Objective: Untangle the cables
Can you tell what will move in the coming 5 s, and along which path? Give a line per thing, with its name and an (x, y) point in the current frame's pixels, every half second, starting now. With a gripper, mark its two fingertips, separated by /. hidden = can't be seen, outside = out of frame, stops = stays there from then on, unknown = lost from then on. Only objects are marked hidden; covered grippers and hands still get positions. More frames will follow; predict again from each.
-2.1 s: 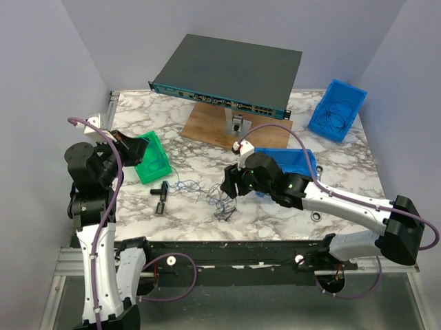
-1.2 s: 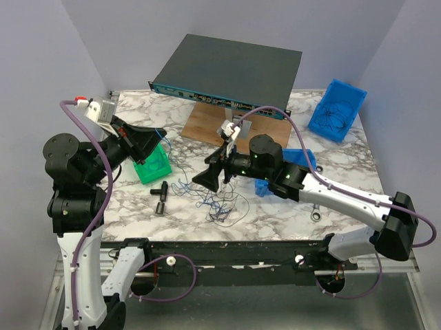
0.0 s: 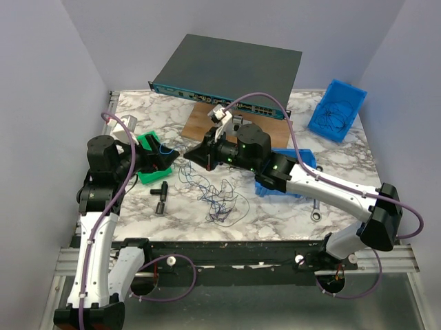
thin blue cable: (191, 175) (196, 164) (197, 161) (194, 165) (192, 167) (189, 165) (181, 170) (174, 171) (168, 160) (161, 145) (143, 125)
robot's left gripper: (161, 153)/(178, 152) (152, 155)/(174, 154) (175, 157)/(191, 164) (192, 154)/(198, 157) (189, 150)/(189, 150) (189, 150)/(189, 150) (172, 137)/(172, 137) (140, 127)/(140, 127) (147, 124)/(147, 124) (145, 114)/(145, 114) (118, 104)/(118, 104)
robot's right gripper: (184, 155)/(185, 155) (200, 139)/(200, 139) (198, 141)/(198, 141) (188, 148)/(188, 148) (200, 167)/(213, 159) (192, 181)/(202, 171) (203, 182)/(205, 181) (221, 196)/(235, 191) (197, 181)/(215, 169) (194, 194)/(195, 193) (212, 191)/(212, 190)

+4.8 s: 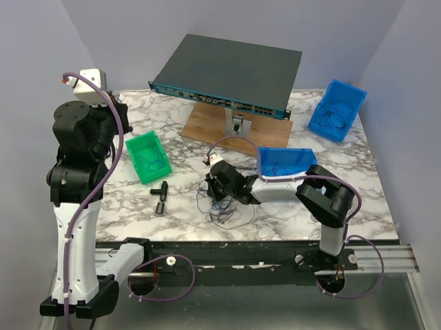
thin blue cable: (153, 124) (132, 127) (138, 133) (142, 132) (146, 110) (143, 118) (143, 150) (149, 157) (150, 158) stops
robot's left gripper: (125, 104)/(125, 104) (126, 106)/(126, 106) (132, 117)/(132, 117) (132, 113)/(132, 113) (134, 86)/(134, 86) (130, 86)/(130, 86) (126, 113)/(126, 113) (134, 129)/(134, 129) (148, 142)/(148, 142) (165, 157)/(165, 157) (157, 153)/(164, 150)
robot's right gripper: (209, 193)/(209, 193) (215, 192)/(215, 192) (209, 196)/(226, 188) (209, 195)/(226, 187) (210, 194)/(227, 186) stops

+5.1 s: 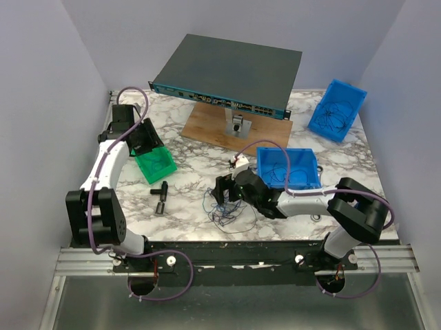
thin blue cable: (220, 206) (220, 206) (220, 206) (218, 201) (216, 196) (220, 193) (234, 194) (240, 195) stops
thin purple cable: (225, 212) (225, 212) (225, 212) (223, 187) (221, 163) (233, 143) (266, 131) (281, 130) (281, 142) (279, 148) (273, 157)
thin black cable: (232, 214) (232, 214) (232, 214) (229, 212) (227, 209) (228, 202) (235, 188) (238, 183) stops
robot's left gripper: (153, 149)/(163, 144) (172, 152)/(191, 151) (188, 175)/(202, 177) (193, 172)/(206, 178) (213, 176)/(221, 182) (213, 179)/(217, 181) (201, 178)/(207, 180) (194, 175)/(198, 176) (197, 173)/(203, 175) (209, 179)/(216, 183) (211, 179)/(218, 184)
robot's right gripper: (212, 191)/(230, 183) (215, 183)/(233, 177) (219, 187)/(228, 183) (219, 179)/(219, 179) (208, 153)/(208, 153) (247, 90)/(247, 90) (294, 66)/(295, 66) (316, 84)/(316, 84) (307, 112)/(308, 112) (317, 114)/(318, 114) (299, 147)/(299, 147)

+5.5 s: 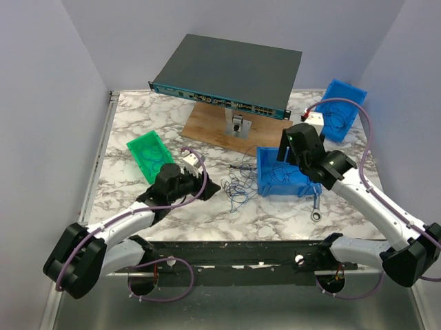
thin blue cable: (240, 195) (240, 195) (240, 195) (240, 195) (240, 195) (238, 195) (222, 196) (214, 198) stops
robot's left gripper: (213, 181)/(220, 186) (221, 176)/(229, 181) (235, 173)/(242, 176) (238, 168)/(243, 170) (238, 173)/(238, 173) (233, 177)/(233, 177) (204, 186)/(204, 186) (186, 183)/(186, 183) (189, 181)/(189, 181) stops
robot's right gripper: (282, 150)/(304, 153) (266, 153)/(281, 153) (271, 146)/(286, 146) (273, 146)/(287, 146) (266, 150)/(280, 149) (258, 154)/(270, 154) (257, 158)/(269, 158) (225, 165)/(239, 161) (233, 173)/(246, 172) (239, 163)/(251, 164) (244, 161)/(248, 162)

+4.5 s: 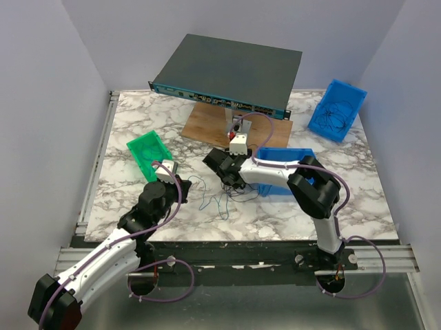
thin purple cable: (266, 170) (266, 170) (266, 170) (266, 170) (266, 170) (266, 170) (266, 170) (267, 170) (270, 172) (276, 175) (277, 176)
robot's right gripper: (239, 164)/(250, 165) (243, 161)/(249, 162) (246, 161)/(246, 161) (246, 149)/(246, 149) (263, 135)/(270, 137) (230, 162)/(240, 162) (236, 162)/(247, 163) (242, 165)/(243, 165) (250, 142)/(251, 142) (273, 152)/(278, 154) (257, 153)/(273, 156)

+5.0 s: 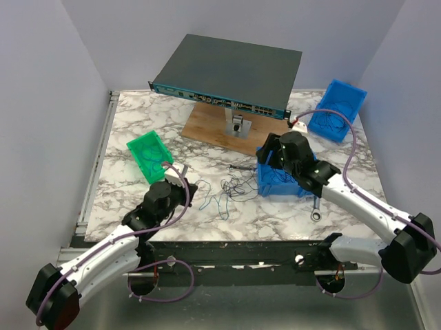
thin blue cable: (214, 199) (216, 200) (217, 201) (217, 201) (212, 199) (200, 182) (188, 165) (176, 148) (171, 136) (157, 145) (154, 157)
robot's left gripper: (196, 185)/(196, 185) (204, 189)/(204, 189) (200, 200)/(219, 205) (213, 203)/(222, 205) (210, 199)/(210, 199) (189, 179)/(189, 179) (173, 165)/(173, 165) (171, 148)/(171, 148) (167, 129)/(167, 129) (151, 142)/(151, 142) (146, 153)/(146, 153)
robot's right gripper: (258, 153)/(274, 156) (238, 178)/(254, 175) (239, 178)/(255, 174) (242, 179)/(258, 175) (245, 183)/(260, 179) (238, 177)/(252, 171) (232, 176)/(245, 170) (230, 179)/(243, 171) stops

